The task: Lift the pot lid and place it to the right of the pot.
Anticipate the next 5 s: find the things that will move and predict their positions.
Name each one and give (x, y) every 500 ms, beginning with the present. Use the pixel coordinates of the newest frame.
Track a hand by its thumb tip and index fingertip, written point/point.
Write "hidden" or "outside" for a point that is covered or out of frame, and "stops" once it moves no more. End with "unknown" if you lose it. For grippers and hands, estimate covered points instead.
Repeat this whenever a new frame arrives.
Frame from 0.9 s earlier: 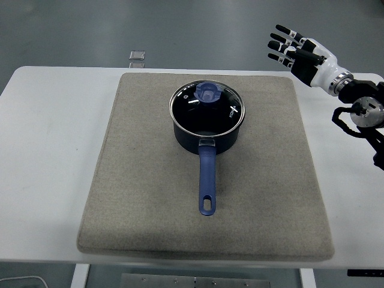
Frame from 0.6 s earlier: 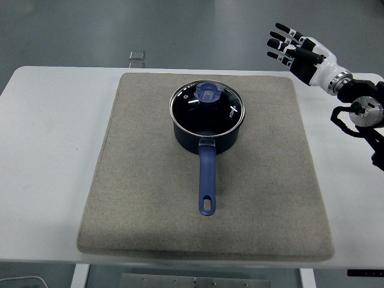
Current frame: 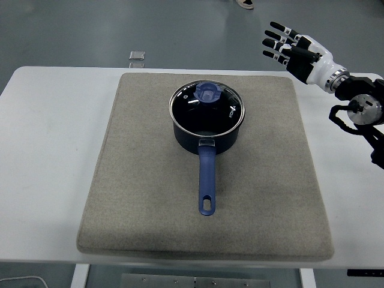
glass pot lid with blue knob: (207, 108) (207, 108) (207, 108) (207, 108) (207, 108) (207, 108) (207, 108) (207, 108) (207, 108) (209, 106) (217, 95)
black and white robot hand: (281, 50)/(271, 23) (259, 31)/(264, 7) (232, 46)/(233, 13) (228, 74)/(214, 39) (227, 90)/(198, 60) (224, 97)/(194, 71) (221, 103)/(190, 79) (219, 104)/(191, 85) (218, 104)/(193, 88) (221, 101)/(196, 86) (230, 88)/(203, 73)

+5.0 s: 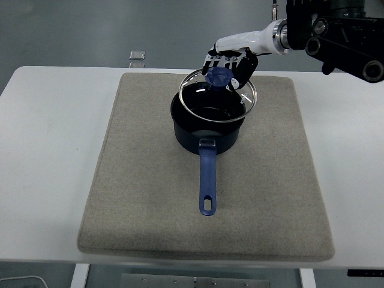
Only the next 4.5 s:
glass pot lid with blue knob: (217, 95) (234, 85) (268, 81) (278, 97) (280, 109) (276, 113) stops
black and white robot hand: (230, 88)/(203, 73) (245, 79)/(221, 63) (279, 76)/(258, 58) (288, 92)/(270, 74) (288, 106)/(273, 88) (284, 111)/(268, 92) (278, 101)/(262, 72) (260, 73)/(256, 40) (255, 53)/(259, 27) (254, 43)/(263, 23)

